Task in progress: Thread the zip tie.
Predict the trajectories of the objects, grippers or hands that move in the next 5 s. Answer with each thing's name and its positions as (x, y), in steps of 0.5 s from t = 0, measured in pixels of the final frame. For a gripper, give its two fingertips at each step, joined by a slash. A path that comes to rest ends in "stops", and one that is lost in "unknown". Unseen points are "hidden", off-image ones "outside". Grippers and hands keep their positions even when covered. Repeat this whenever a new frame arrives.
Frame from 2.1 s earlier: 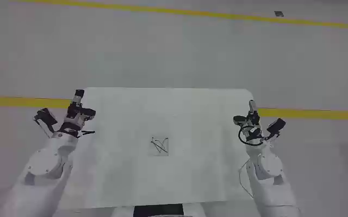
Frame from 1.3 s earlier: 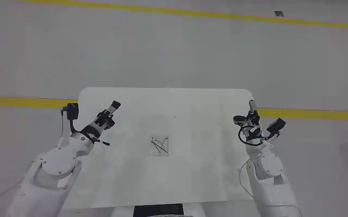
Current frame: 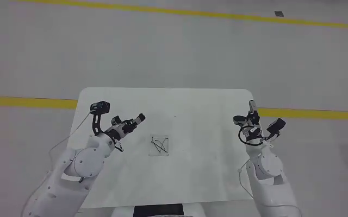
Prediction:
robot's left gripper: (118, 122)/(144, 116) (123, 121)/(151, 121) (125, 129)/(156, 131) (131, 128)/(162, 132) (136, 138)/(167, 144) (140, 144)/(171, 150) (142, 148)/(172, 155) (142, 148)/(172, 155) (143, 146)/(173, 153) (144, 148)/(175, 151) (140, 144)/(170, 151)

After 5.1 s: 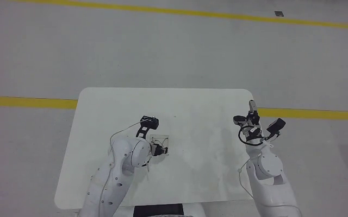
robot's left gripper: (139, 143)/(168, 151) (138, 137)/(166, 146) (142, 135)/(170, 143) (148, 139)/(176, 147) (154, 142)/(165, 145) (155, 144)/(163, 146) (155, 143)/(164, 145) (155, 142)/(164, 145) (160, 144)/(160, 144) (156, 143)/(163, 145) (156, 142)/(164, 144)

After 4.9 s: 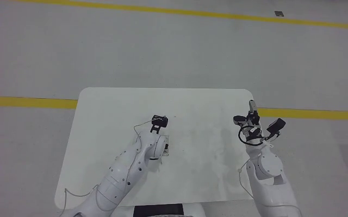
black zip tie: (159, 147) (159, 147) (159, 147) hidden hidden hidden hidden (154, 154) (153, 151) (150, 150) (147, 151)
robot's left gripper: (156, 142)/(163, 144) (157, 141)/(165, 143) (158, 142)/(161, 143) (160, 144)/(160, 144) (155, 142)/(165, 145) (159, 144)/(160, 144) (159, 145)/(159, 145) (156, 148)/(156, 148) (156, 150)/(156, 150) (152, 149)/(152, 149) (150, 155)/(150, 155)

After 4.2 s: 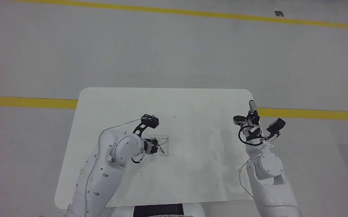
black zip tie: (152, 149) (149, 150) (146, 152) (143, 154) (141, 150) (140, 146) stops
robot's left gripper: (156, 146)/(156, 146) (154, 150)/(154, 150) (147, 158)/(147, 158) (145, 153)/(145, 153) (142, 146)/(142, 146) (141, 144)/(141, 144) stops
robot's right gripper: (253, 99)/(237, 117) (252, 99)/(237, 116) (253, 99)/(237, 117) (252, 99)/(237, 116) (252, 99)/(237, 116) (253, 99)/(237, 117) (253, 99)/(237, 117) (208, 101)/(206, 117) (180, 107)/(186, 120) (169, 116)/(165, 132) (164, 121)/(156, 141)

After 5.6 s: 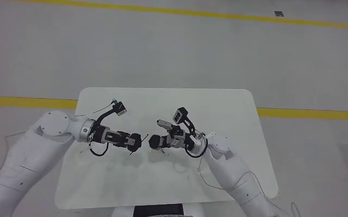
black zip tie: (139, 144) (139, 144) (139, 144) (139, 144) (139, 144) (139, 144) (139, 144) (139, 144) (143, 139) (150, 129) (153, 122)
robot's left gripper: (141, 144)/(141, 144) (141, 144)/(141, 144) (141, 144)/(141, 144) (141, 144)/(141, 144) (141, 144)/(141, 144) (141, 144)/(141, 144) (141, 144)/(141, 144) (141, 144)/(141, 144) (141, 144)/(141, 144) (137, 142)/(136, 143) (142, 133)/(138, 129)
robot's right gripper: (159, 121)/(149, 143) (153, 124)/(147, 139) (147, 134)/(147, 134) (147, 131)/(145, 136) (149, 129)/(147, 135) (148, 131)/(147, 135) (148, 132)/(147, 134) (147, 133)/(147, 134) (150, 129)/(150, 129) (156, 122)/(156, 122) (162, 114)/(162, 115)

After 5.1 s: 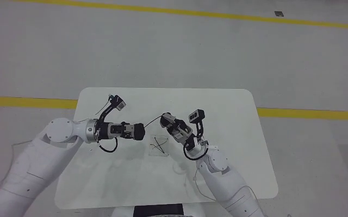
robot's left gripper: (144, 132)/(141, 127) (146, 128)/(144, 121) (150, 123)/(146, 114) (151, 123)/(147, 113) (149, 122)/(146, 114) (152, 120)/(150, 115) (152, 120)/(151, 115) (153, 121)/(152, 117) stops
robot's right gripper: (162, 114)/(162, 114) (162, 112)/(162, 112) (157, 112)/(157, 112) (157, 112)/(157, 112) (158, 115)/(158, 115) (159, 116)/(159, 116) (161, 115)/(160, 116) (158, 116)/(158, 116) (157, 117)/(157, 117) stops

